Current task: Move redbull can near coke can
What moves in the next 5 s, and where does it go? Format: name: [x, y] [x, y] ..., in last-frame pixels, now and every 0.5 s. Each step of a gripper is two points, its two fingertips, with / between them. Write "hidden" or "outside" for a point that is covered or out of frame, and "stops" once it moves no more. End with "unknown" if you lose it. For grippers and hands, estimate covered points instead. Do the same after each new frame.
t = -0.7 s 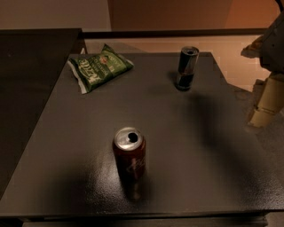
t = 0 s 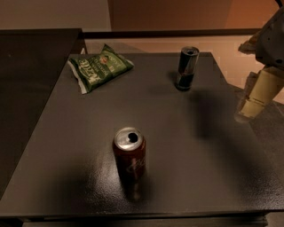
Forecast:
slim blue Red Bull can: [187, 69] [187, 69] [187, 69] [187, 69] [187, 69] [187, 69] [187, 69] [188, 67] [188, 68] [187, 73] [185, 86]
robot gripper with tan fingers: [240, 119]/[240, 49] [227, 106]/[238, 46] [214, 93]/[236, 43] [201, 85]/[230, 45] [189, 79]/[216, 50] [180, 77]/[203, 54] [179, 71]/[194, 55] [181, 65]/[189, 54] [182, 65]/[189, 54] [182, 69]/[189, 57] [180, 83]/[188, 67]

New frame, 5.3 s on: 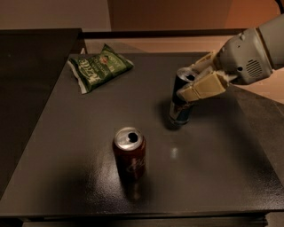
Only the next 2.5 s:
slim blue Red Bull can: [183, 96] [176, 112] [170, 125] [166, 133] [165, 135] [163, 138]
robot gripper with tan fingers: [179, 94]/[187, 74] [172, 113]/[178, 89] [166, 127]/[169, 102] [162, 137]/[163, 110] [160, 140]/[162, 112] [159, 143]/[160, 115]

